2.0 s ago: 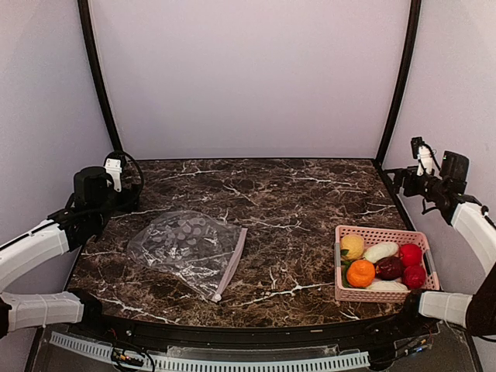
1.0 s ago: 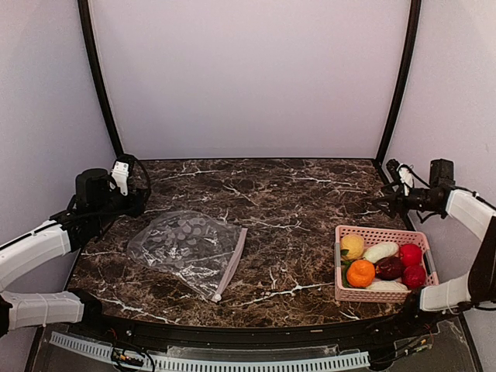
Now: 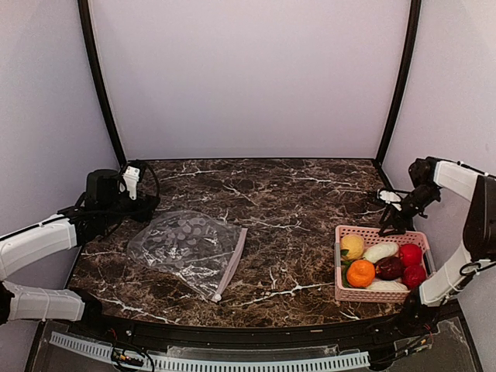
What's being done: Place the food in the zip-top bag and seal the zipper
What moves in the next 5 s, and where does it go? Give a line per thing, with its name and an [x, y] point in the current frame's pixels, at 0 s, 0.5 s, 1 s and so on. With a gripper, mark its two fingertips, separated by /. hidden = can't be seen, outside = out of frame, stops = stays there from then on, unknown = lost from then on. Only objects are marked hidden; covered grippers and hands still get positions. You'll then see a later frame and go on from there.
pink plastic basket: [384, 263] [377, 258] [339, 228] [329, 229] [319, 231] [314, 232] stops
clear zip-top bag: [191, 249] [191, 249] [191, 249] [191, 249] [191, 249] [191, 249] [191, 249] [189, 249] [185, 248] [175, 226] [197, 205]
orange fruit: [360, 274] [352, 264] [311, 215] [305, 213] [300, 212] stops
yellow fruit: [352, 246] [348, 239] [330, 199] [326, 202] [323, 205] stops
dark red fruit: [389, 268] [381, 262] [339, 233] [328, 234] [317, 236] [312, 236] stops
bright red round fruit: [410, 255] [403, 253] [368, 243] [351, 248] [334, 253] [325, 256] stops
bright red round fruit: [414, 277] [404, 273] [351, 257] [330, 257] [310, 258] [298, 258] stops
white radish with green leaves: [379, 253] [374, 247] [347, 221] [339, 225] [332, 229] [328, 232] stops
long white gourd: [385, 288] [375, 280] [321, 240] [308, 238] [295, 236] [288, 235] stops
robot's left gripper: [142, 194]/[159, 199] [141, 191]/[158, 197] [140, 191]/[157, 196] [143, 192]/[159, 197] [201, 200]/[217, 215] [234, 234]/[248, 249] [232, 246]/[244, 258] [227, 254]/[235, 262] [221, 250]/[221, 251] [202, 205]/[202, 206] [216, 186]/[217, 186]
robot's right gripper: [380, 235]/[381, 224] [376, 231]/[376, 230] [356, 204]/[357, 204] [344, 211]/[351, 212] [342, 217]/[348, 217] [351, 203]/[359, 200] [352, 202]/[360, 198] [351, 203]/[359, 199] [350, 203]/[359, 200] [347, 196]/[354, 192] [278, 177]/[283, 170]

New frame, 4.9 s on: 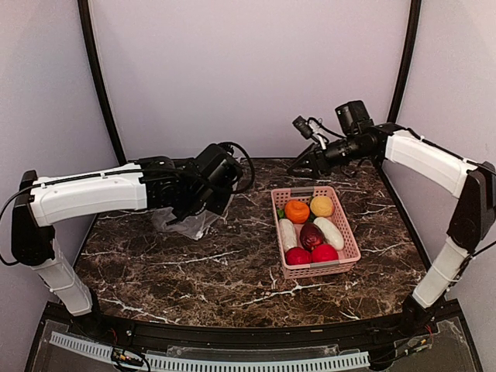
clear zip-top bag: [195, 206] [209, 198] [211, 202] [212, 200] [216, 192] [217, 189] [214, 191] [212, 196] [214, 202] stops
robot's left gripper: [214, 188]/[215, 188] [226, 181]/[227, 182] [219, 181]/[236, 185] [217, 184]/[241, 190] [219, 187]/[239, 193] [220, 190]/[229, 193] [203, 174]/[204, 175] [209, 186]/[210, 186] [219, 193]/[220, 194] stops
robot's right gripper: [288, 173]/[293, 166] [247, 181]/[253, 180] [238, 180]/[239, 180] [235, 172]/[236, 172] [238, 172]/[239, 173] [241, 179]/[241, 179] [251, 191]/[253, 191] [281, 187]/[282, 182] [310, 201]/[316, 191] [299, 210]/[311, 194] [293, 216]/[306, 201]

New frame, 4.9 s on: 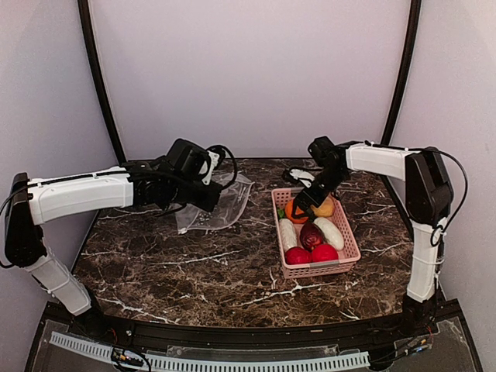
clear zip-top bag: [212, 202] [212, 202] [212, 202] [213, 201] [219, 190] [216, 184] [225, 190] [210, 179] [200, 191] [206, 198] [210, 198]
orange fruit: [297, 212] [297, 212] [297, 208] [291, 181] [256, 169] [251, 167] [240, 192] [211, 211] [179, 220] [174, 220] [178, 216]
robot's left gripper: [216, 193]/[217, 193] [216, 193]/[217, 193] [217, 193]/[218, 194] [216, 192]/[217, 192] [228, 175]/[228, 175] [232, 159]/[233, 159] [243, 157]/[243, 157] [217, 174]/[218, 174] [182, 152]/[183, 152] [210, 183]/[211, 183] [220, 196]/[221, 196]
robot's right gripper: [294, 216]/[307, 201] [291, 216]/[304, 203] [293, 216]/[302, 204] [290, 186]/[298, 172] [258, 172]/[258, 163] [248, 167]/[253, 161] [236, 179]/[247, 165] [282, 157]/[288, 135] [327, 198]/[336, 183] [329, 210]/[339, 197] [326, 202]/[336, 189]

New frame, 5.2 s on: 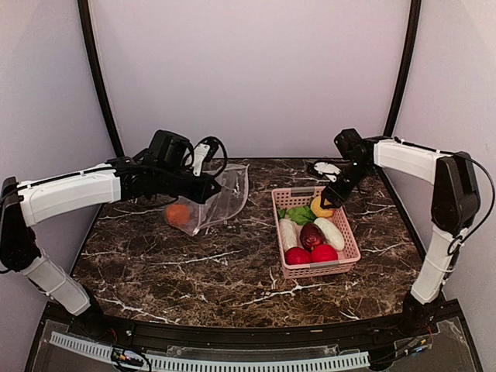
clear zip-top bag: [209, 199] [211, 197] [211, 196] [211, 196] [213, 194] [222, 189] [228, 186] [230, 183] [231, 183] [233, 182] [227, 176]
orange fruit: [177, 215] [182, 215] [183, 215] [183, 215] [185, 214] [196, 213] [205, 214] [207, 214] [207, 213] [213, 219] [215, 214]
yellow fruit: [322, 207] [318, 206] [316, 205] [316, 205] [314, 172] [282, 156] [254, 155] [249, 168] [245, 174] [245, 180] [226, 204]
robot's left gripper: [219, 189]/[220, 189] [219, 184]/[220, 184] [219, 184]/[220, 184] [219, 184]/[220, 184] [220, 185]/[220, 185] [229, 176]/[230, 176] [239, 167]/[240, 167] [236, 161]/[236, 160] [236, 159]/[236, 159] [233, 157]/[234, 157] [230, 159]/[231, 159]
robot's right gripper: [322, 207]/[331, 194] [316, 213]/[326, 199] [314, 214]/[324, 198] [314, 211]/[323, 198] [316, 183]/[324, 169] [281, 156]/[285, 142] [252, 165]/[255, 159] [247, 176]/[254, 167] [241, 184]/[251, 170] [244, 170]/[256, 152] [252, 162]/[264, 141]

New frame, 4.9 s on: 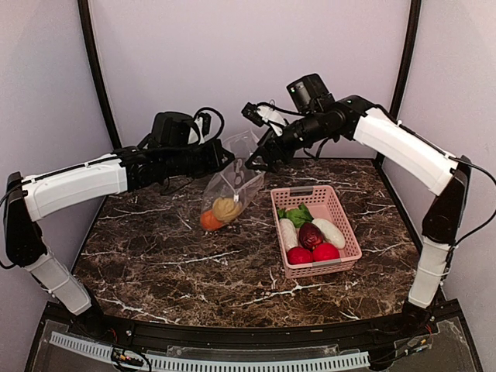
clear zip-top bag: [232, 182] [214, 161] [195, 192] [204, 200] [207, 202] [208, 202] [207, 200] [208, 199] [211, 200] [213, 201] [218, 197]
orange fruit: [212, 219] [221, 201] [175, 233] [178, 233] [179, 233] [179, 233] [179, 233] [179, 233] [180, 233] [181, 232] [190, 230]
yellow fruit: [226, 210] [222, 190] [184, 224] [195, 227] [198, 227] [198, 227] [198, 226] [199, 224] [200, 224] [201, 223] [209, 220]
dark red fruit: [310, 236] [310, 236] [310, 236] [310, 236] [312, 234] [309, 232] [310, 231] [309, 211] [288, 153] [253, 148] [236, 159]
robot's left gripper: [233, 158]/[234, 158] [196, 139]/[197, 139] [196, 169]/[197, 169] [206, 185]/[207, 185] [209, 184]/[209, 184] [209, 183]/[210, 183] [209, 180]/[210, 180] [214, 179]/[215, 179] [222, 183]/[223, 183] [224, 179]/[225, 179] [224, 174]/[225, 173]
robot's right gripper: [247, 166]/[259, 146] [305, 154]/[318, 135] [316, 209]/[325, 194] [312, 224]/[321, 209] [310, 238]/[318, 224] [308, 239]/[315, 226] [308, 238]/[315, 224] [308, 220]/[316, 206] [289, 159]/[296, 146] [252, 152]/[255, 142] [235, 167]/[237, 160]

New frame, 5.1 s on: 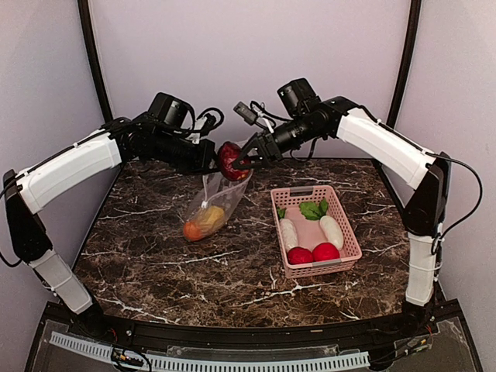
clear zip-top bag: [219, 195] [221, 195] [222, 195] [219, 197] [215, 203] [217, 206] [214, 191] [213, 194] [217, 200] stops
orange fruit: [194, 229] [194, 229] [194, 229] [191, 228] [193, 230] [200, 236] [210, 224] stops
yellow fruit: [212, 219] [212, 219] [212, 219] [212, 215] [214, 215] [222, 220] [235, 210] [235, 214] [236, 218] stops
dark red fruit: [233, 161] [236, 169] [238, 178] [215, 218] [216, 223] [221, 229] [225, 220] [225, 223] [225, 228] stops
robot's left gripper: [223, 169]/[224, 168] [221, 168]/[222, 168] [222, 169]/[222, 169] [221, 173]/[222, 173] [220, 178]/[221, 178] [217, 173]/[218, 173] [208, 163]/[209, 163] [206, 164]/[206, 164] [205, 176]/[206, 176] stops
robot's right gripper: [234, 167]/[237, 160] [229, 174]/[236, 163] [237, 172]/[245, 153] [254, 186]/[250, 162] [237, 212]/[235, 205] [231, 198]/[230, 189] [266, 161]/[264, 136] [307, 220]/[307, 201] [313, 244]/[314, 225] [325, 254]/[326, 234] [329, 262]/[330, 243]

